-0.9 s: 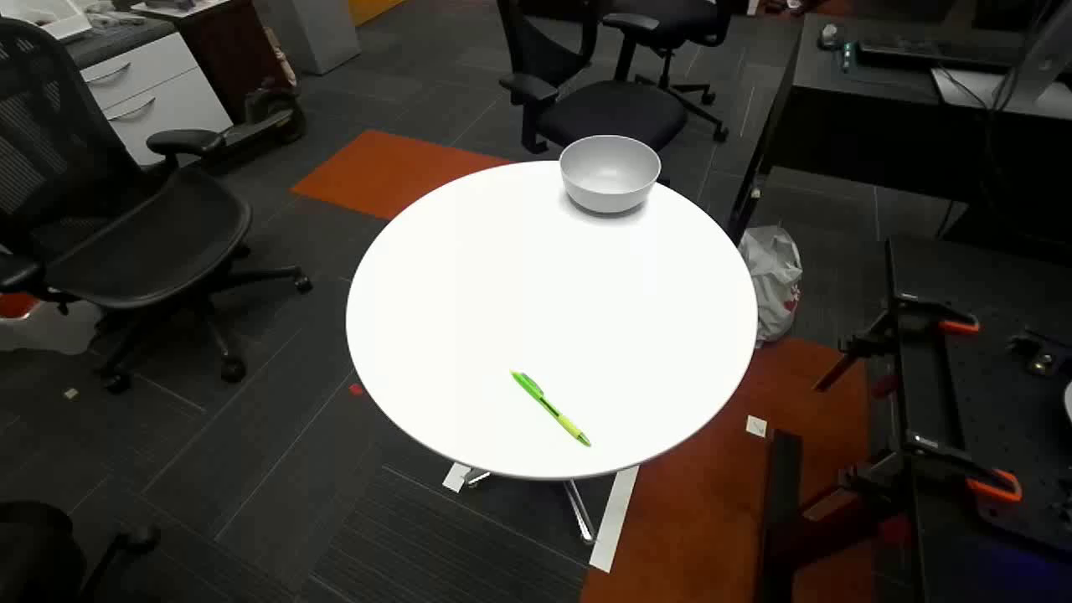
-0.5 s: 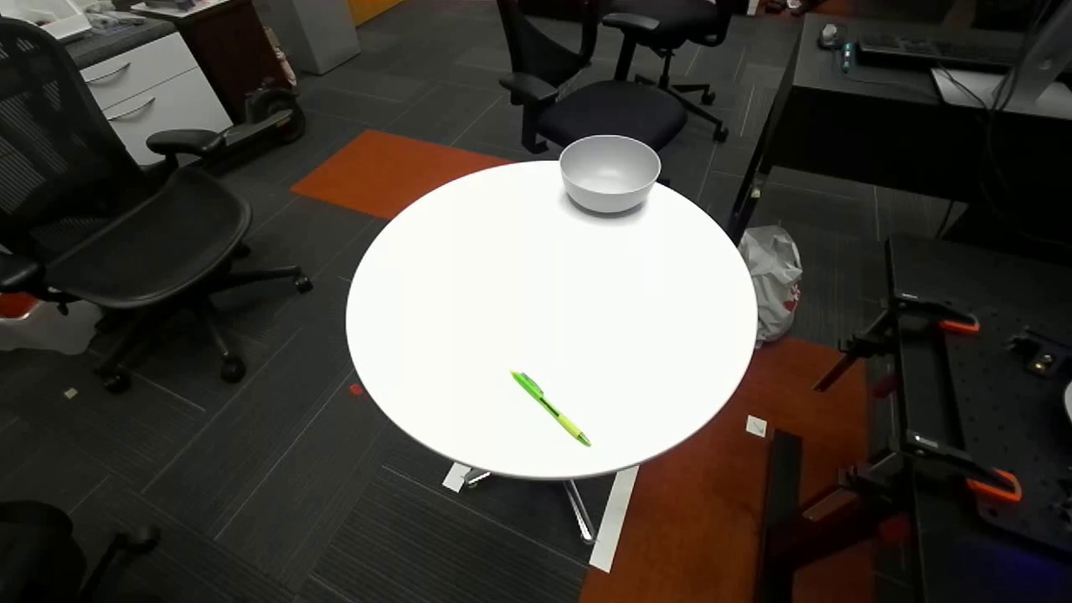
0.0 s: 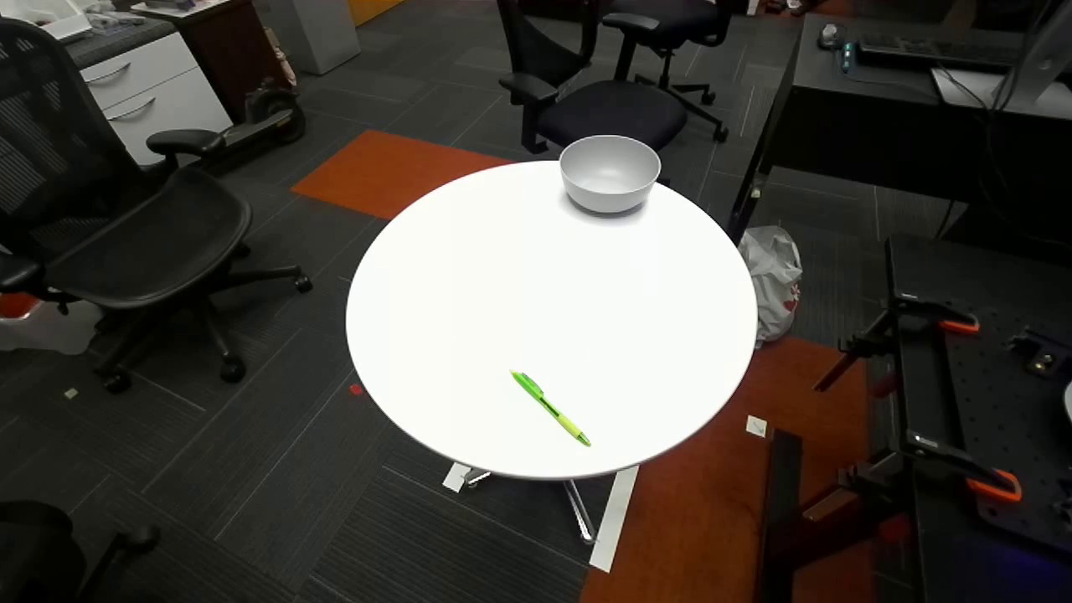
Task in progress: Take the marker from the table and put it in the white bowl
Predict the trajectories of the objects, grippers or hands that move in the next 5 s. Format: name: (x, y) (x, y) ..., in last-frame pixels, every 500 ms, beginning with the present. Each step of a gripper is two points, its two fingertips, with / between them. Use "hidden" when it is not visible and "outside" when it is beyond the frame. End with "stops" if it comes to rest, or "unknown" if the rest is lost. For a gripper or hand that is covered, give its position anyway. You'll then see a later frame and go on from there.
green marker pen: (551, 409) (551, 409) (551, 409) (551, 409) (551, 409) (551, 409) (551, 409) (551, 409) (551, 409) (550, 402) (534, 332)
gripper: outside (843, 122)/(858, 187) (725, 249)/(680, 317) (659, 298)/(604, 354) (611, 323)/(556, 375) (589, 356)/(534, 411) (589, 364)/(537, 415) (579, 372)/(528, 421) (564, 386)/(532, 417) (549, 397)/(543, 402) (533, 334)/(527, 339)

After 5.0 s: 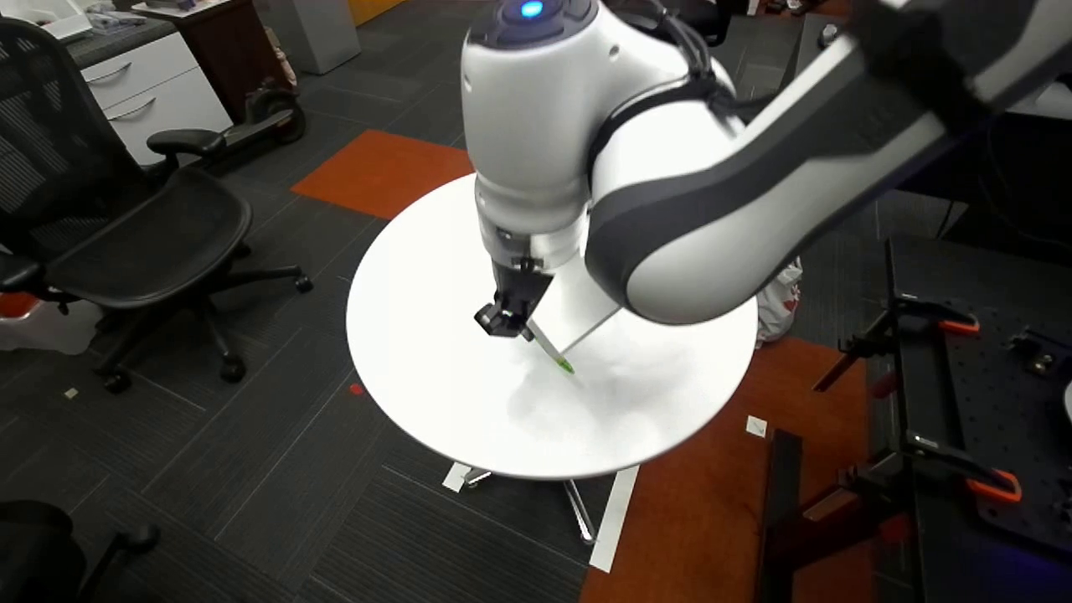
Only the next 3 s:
green marker pen: (534, 332) (545, 202) (585, 149) (609, 117) (603, 146) (597, 173) (599, 181)
gripper: (533, 334)/(527, 339) (543, 196)/(536, 200) (582, 143)/(576, 146) (610, 111)/(604, 113) (613, 106)/(607, 108) (613, 118)/(595, 125) (623, 107)/(579, 122)

